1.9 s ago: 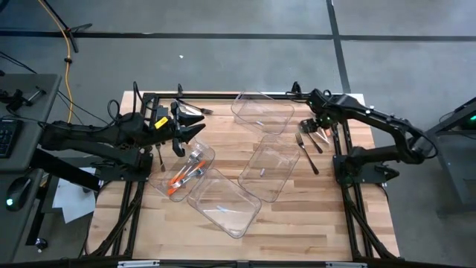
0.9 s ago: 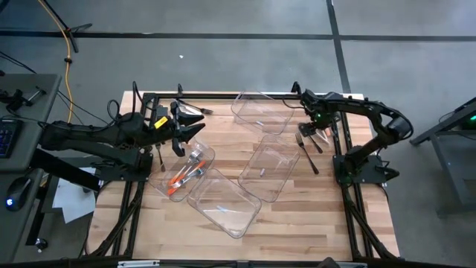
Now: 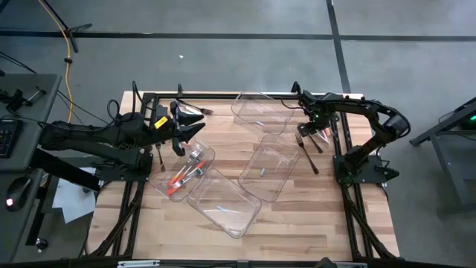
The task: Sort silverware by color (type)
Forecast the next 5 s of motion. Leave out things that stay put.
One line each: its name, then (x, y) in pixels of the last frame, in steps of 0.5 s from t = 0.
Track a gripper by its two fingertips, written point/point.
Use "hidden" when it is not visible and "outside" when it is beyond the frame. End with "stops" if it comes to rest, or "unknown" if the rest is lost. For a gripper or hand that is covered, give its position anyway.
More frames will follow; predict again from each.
white-handled fork: (315, 133) (315, 133) (315, 133) (315, 133) (315, 133) (315, 130) (315, 122) (311, 109) (294, 109) (270, 123) (266, 126)
black fork: (312, 140) (312, 140) (312, 140) (312, 140) (312, 140) (311, 138) (308, 134) (302, 138) stops
robot's right gripper: (313, 133)/(318, 131) (311, 132)/(316, 131) (310, 131)/(315, 129) (312, 132)/(316, 131) (312, 132)/(314, 132) (313, 132)/(314, 132) (315, 121)/(315, 120) (312, 106)/(312, 106) (292, 105)/(293, 105) (266, 118)/(266, 118) (263, 121)/(263, 121)

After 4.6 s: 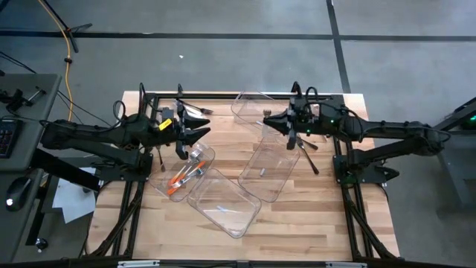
white-handled fork: (266, 126) (266, 126) (255, 149) (240, 180) (235, 192) (231, 202) (230, 202) (230, 203) (229, 204) stops
robot's right gripper: (264, 120)/(264, 120) (263, 121)/(263, 121) (254, 138)/(254, 138) (231, 180)/(231, 180) (223, 195)/(224, 194) (224, 198)/(224, 198) (224, 199)/(225, 198) (224, 199)/(225, 198) (221, 204)/(227, 197) stops

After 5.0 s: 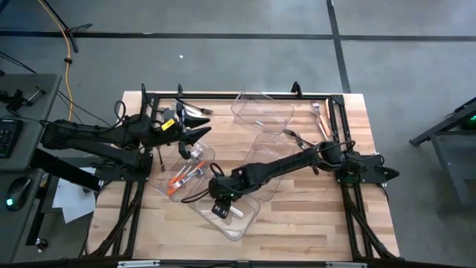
robot's left gripper: (210, 120)/(211, 127) (209, 120)/(209, 126) (206, 119)/(207, 125) (206, 118)/(207, 125) (206, 117)/(207, 124) (206, 118)/(207, 124) (206, 118)/(207, 124) (206, 113)/(207, 118) (172, 99)/(179, 100) (161, 121)/(167, 120) (181, 116)/(186, 114)
robot's right gripper: (220, 204)/(224, 196) (237, 188)/(239, 178) (268, 174)/(272, 164) (277, 158)/(280, 150) (271, 138)/(271, 129) (272, 127)/(274, 118) (272, 127)/(274, 119) (272, 127)/(274, 119) (272, 124)/(275, 116) stops

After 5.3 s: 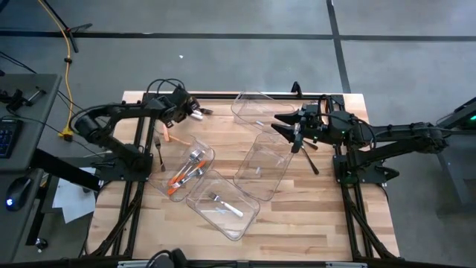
robot's left gripper: (187, 114)/(190, 112) (186, 113)/(188, 110) (188, 111)/(190, 108) (193, 113)/(193, 113) (197, 122)/(197, 122) (194, 115)/(194, 115) (190, 117)/(194, 115) (186, 121)/(191, 118) (186, 124)/(191, 121) stops

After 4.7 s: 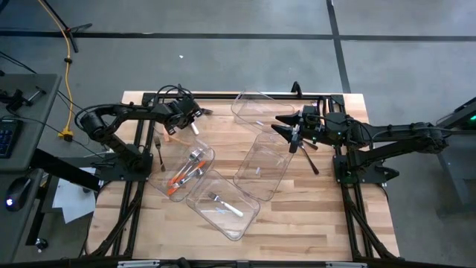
robot's left gripper: (188, 123)/(189, 122) (187, 120)/(188, 120) (183, 112)/(183, 112) (186, 116)/(190, 114) (187, 120)/(193, 118) (184, 123)/(187, 123) (185, 123)/(185, 123) (183, 116)/(183, 116) (190, 118)/(191, 118) (202, 117)/(207, 120) (208, 120)/(213, 125)

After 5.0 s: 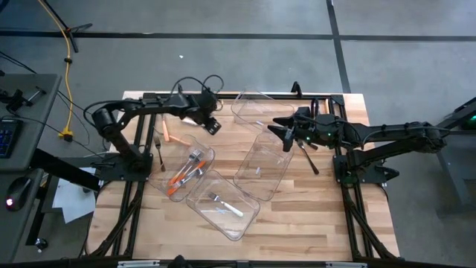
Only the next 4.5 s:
white-handled fork: (196, 124) hidden hidden (191, 135) (191, 136) (191, 137) (191, 137) (191, 137) (191, 137) (195, 135)
robot's left gripper: (208, 120)/(213, 125) (210, 122)/(216, 126) (210, 125)/(215, 129) (211, 126)/(212, 127) (212, 122)/(212, 122) (211, 124)/(213, 125) (211, 133)/(216, 136) (208, 133)/(213, 136) stops

